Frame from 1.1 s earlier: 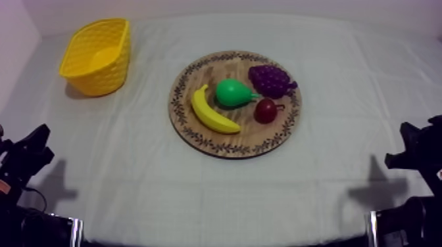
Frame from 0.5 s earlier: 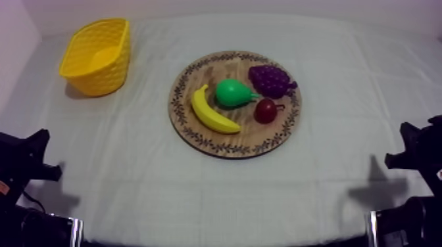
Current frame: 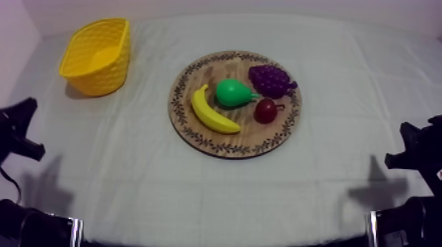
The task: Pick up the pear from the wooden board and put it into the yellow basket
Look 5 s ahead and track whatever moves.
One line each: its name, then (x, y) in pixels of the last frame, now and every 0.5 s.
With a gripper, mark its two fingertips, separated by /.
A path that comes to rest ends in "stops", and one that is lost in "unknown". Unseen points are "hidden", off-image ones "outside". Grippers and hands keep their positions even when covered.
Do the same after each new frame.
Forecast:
robot's left gripper: (35, 104)/(35, 104) (53, 3)/(53, 3) outside (187, 40)/(187, 40) (189, 53)/(189, 53) (206, 76)/(206, 77) (200, 78)/(210, 98) (196, 68)/(214, 114) (201, 64)/(223, 106) (208, 68)/(234, 100) (214, 79)/(240, 105)

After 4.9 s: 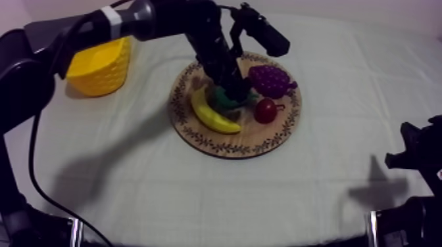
green toy pear: (234, 95) (235, 96) (232, 85) (161, 12) (90, 24) (93, 52) hidden (97, 69) stops
robot's left gripper: (213, 77)/(240, 104) (222, 88)/(244, 108) (217, 80)/(240, 97) (147, 14)/(173, 25) (78, 25)/(101, 29) (82, 53)/(103, 56) (77, 53)/(102, 57) (90, 44)/(91, 45) (67, 49)/(67, 49) (45, 105)/(45, 105) (48, 138)/(48, 138)

